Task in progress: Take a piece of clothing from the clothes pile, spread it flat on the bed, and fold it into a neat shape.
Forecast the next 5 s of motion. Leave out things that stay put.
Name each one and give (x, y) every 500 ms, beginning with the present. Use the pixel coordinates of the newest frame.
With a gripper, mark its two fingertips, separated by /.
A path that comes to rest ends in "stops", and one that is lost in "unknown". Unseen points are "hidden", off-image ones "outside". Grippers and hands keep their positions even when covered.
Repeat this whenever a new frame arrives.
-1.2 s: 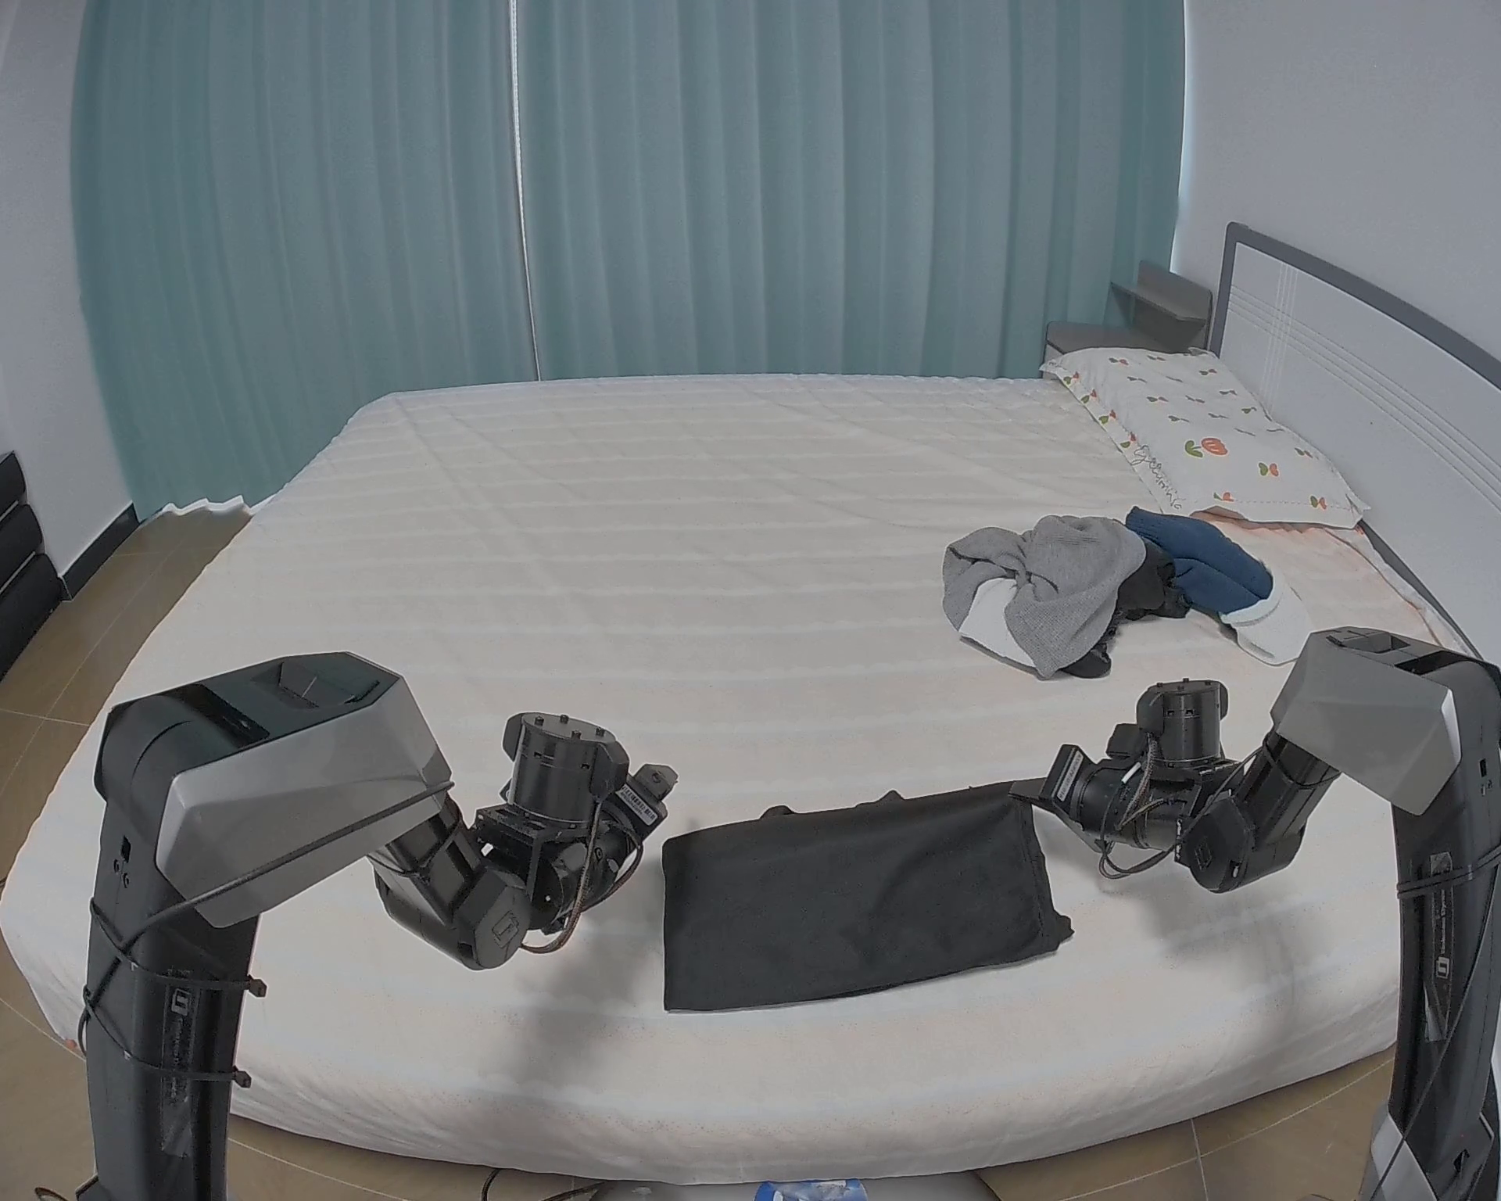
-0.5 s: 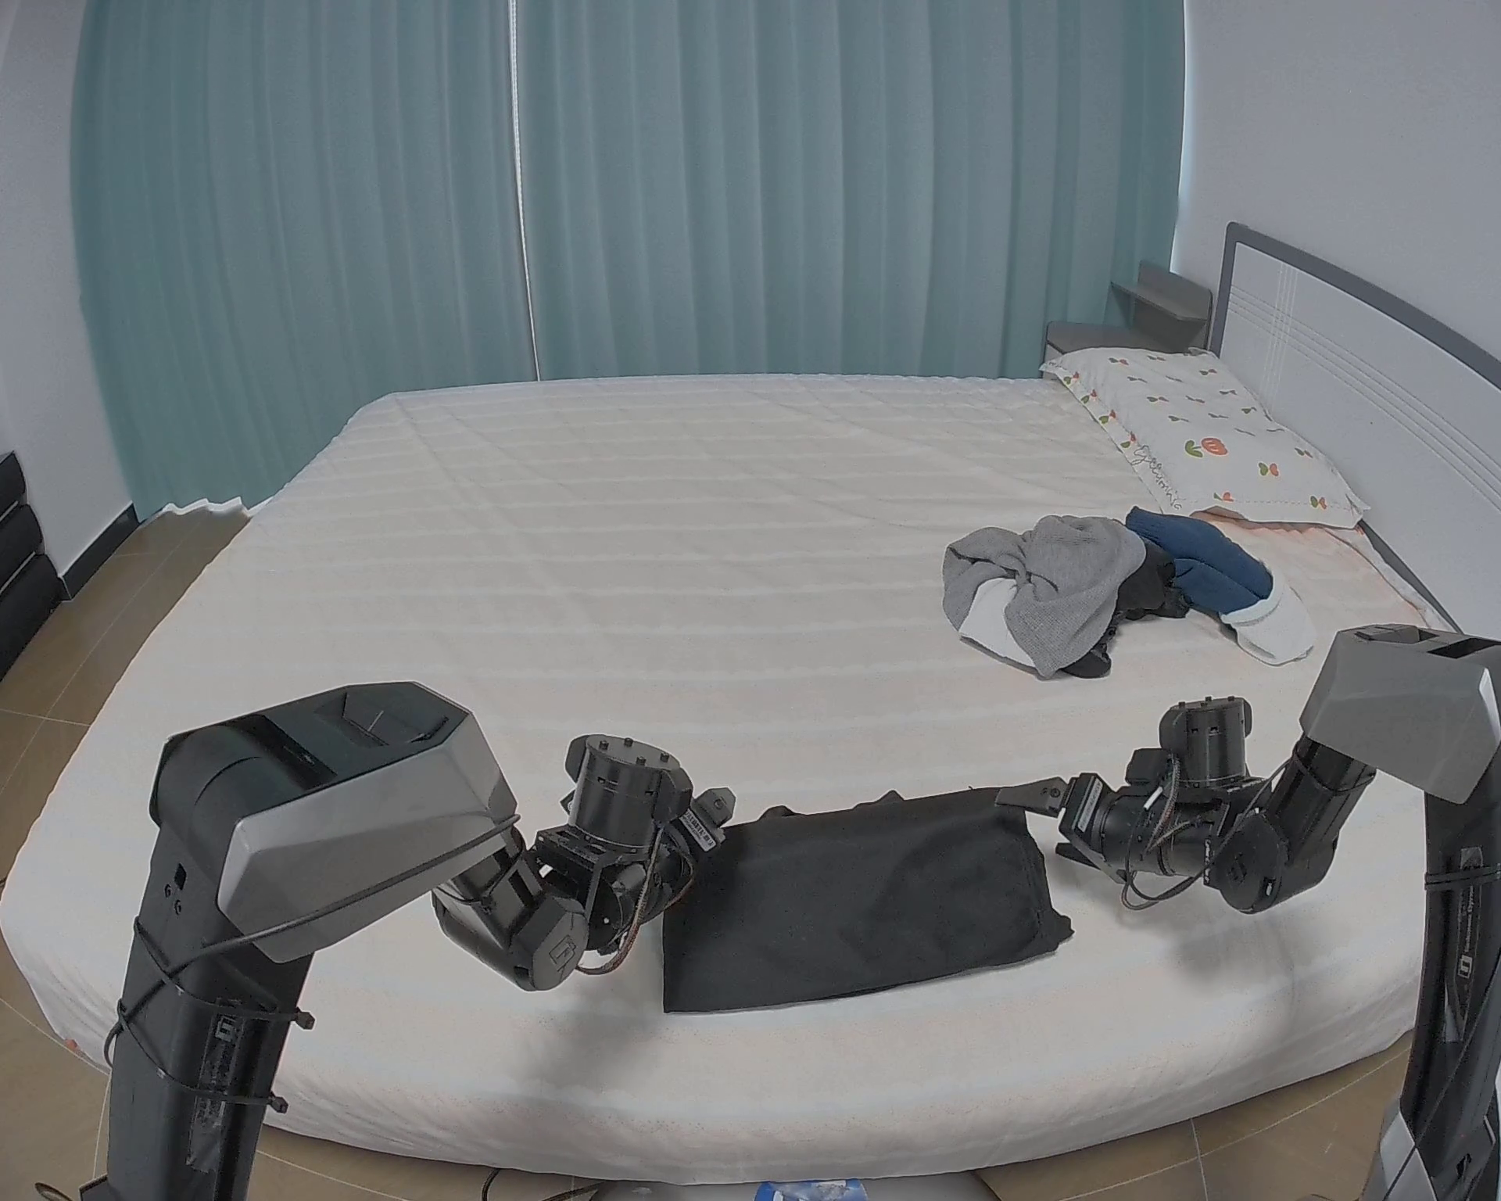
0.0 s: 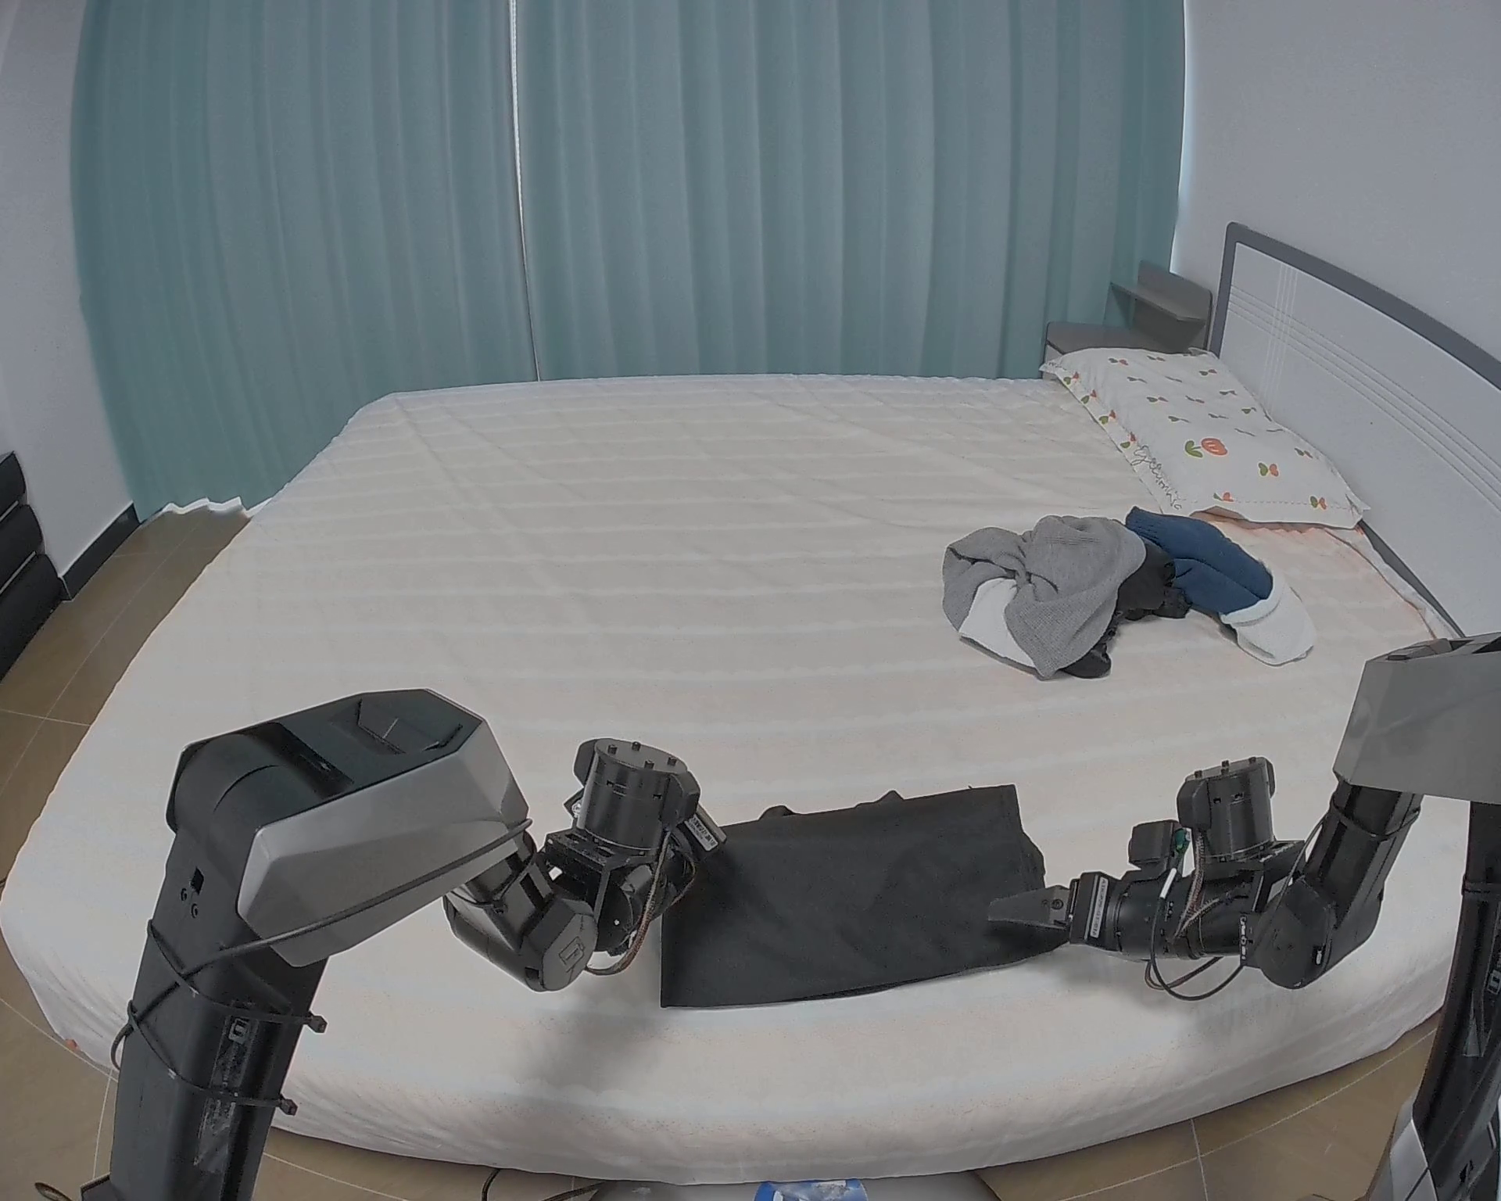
black garment: (856, 896) (856, 896) (857, 898) (858, 900) (858, 901) (857, 899) (852, 898) (845, 898) (839, 903) (834, 912) (829, 920)
robot's left gripper: (677, 830)/(683, 825) (676, 831)/(683, 827) (676, 832)/(682, 828) (630, 871)/(708, 810) (642, 895)/(729, 845) (675, 903)/(728, 879) (685, 896)/(693, 892) (665, 887)/(673, 882) (650, 880)/(659, 875) (642, 890)/(651, 886) (634, 898)/(643, 894)
robot's right gripper: (996, 897)/(1065, 919) (1046, 928)/(1049, 928) (1069, 936)/(1073, 936) (1035, 906)/(1105, 918) (1041, 877)/(1101, 907) stops

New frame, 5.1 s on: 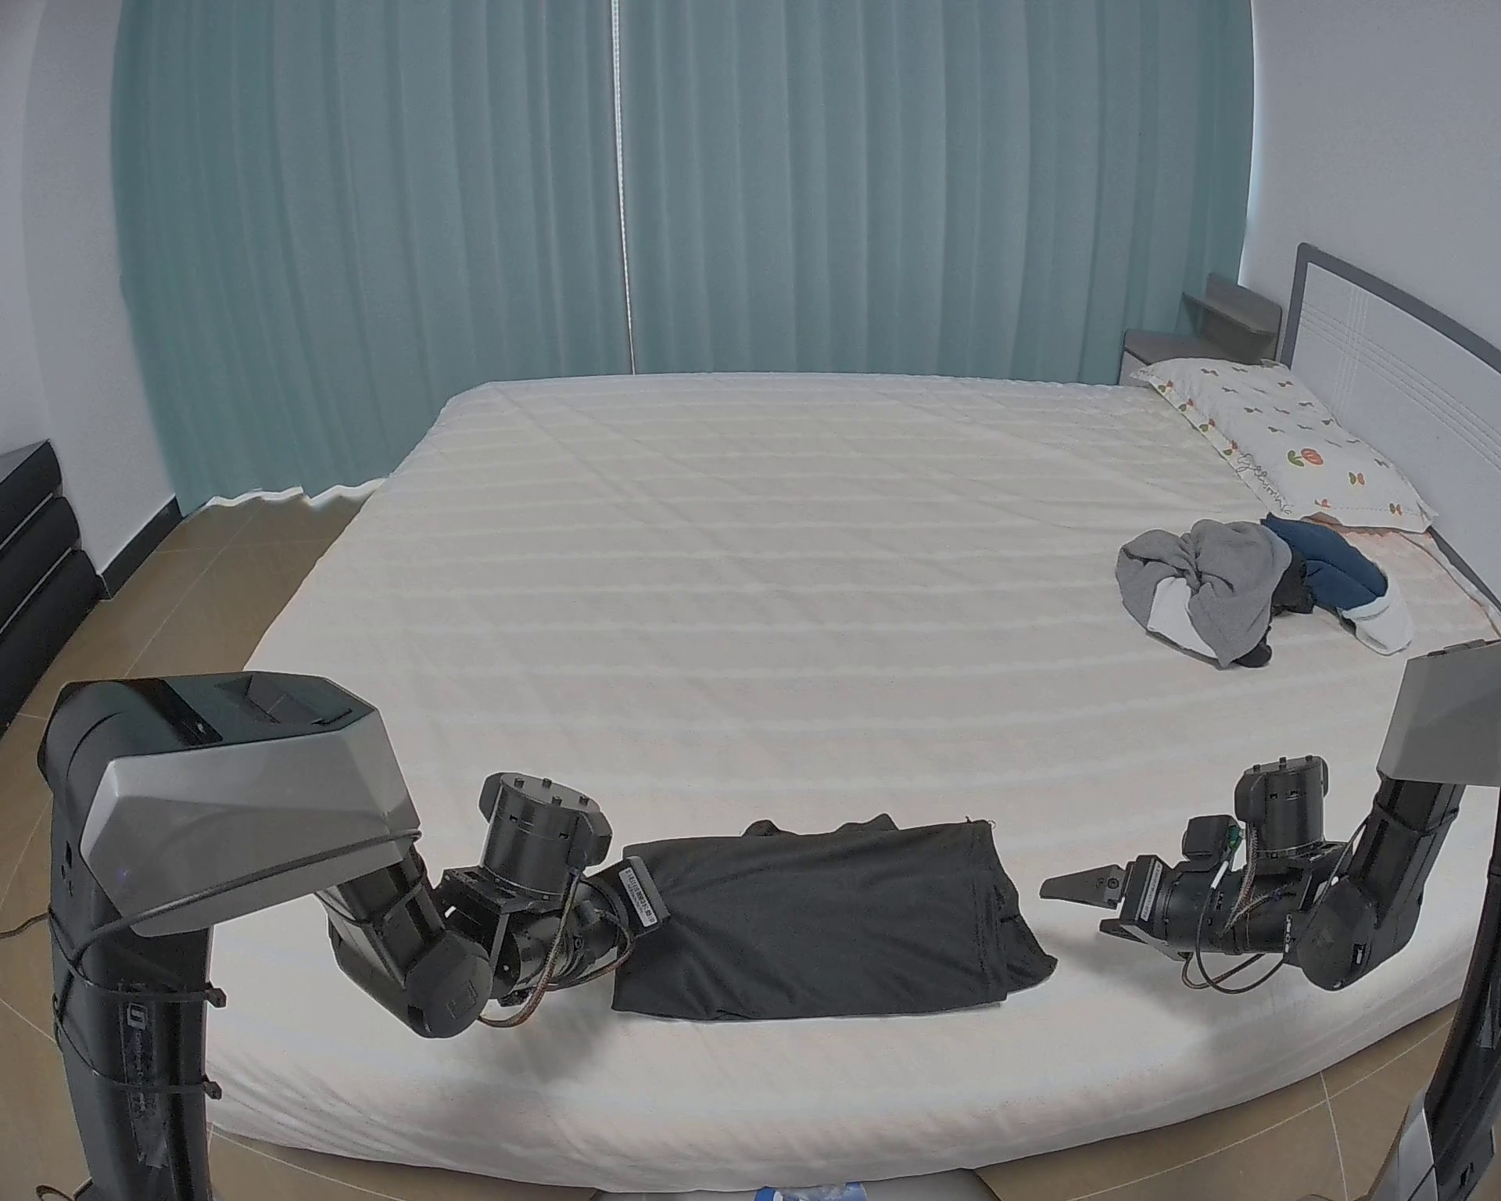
robot's left gripper: (633, 899)/(642, 895) (630, 915)/(640, 911) (585, 934)/(682, 890) (517, 828)/(607, 768) (342, 675)/(445, 601) (95, 684)/(197, 621) outside outside outside/(58, 964) (46, 984)/(145, 1030) (75, 1000)/(182, 1061)
robot's right gripper: (1047, 877)/(1104, 914) (1047, 878)/(1104, 915) (1050, 859)/(1106, 895) (1097, 793)/(1157, 831) (1269, 719)/(1320, 744) (1365, 945)/(1422, 893) (1413, 1052)/(1489, 966) (1451, 1028)/outside (1400, 1033)/(1494, 930) (1417, 1004)/outside (1411, 1009)/(1489, 955)

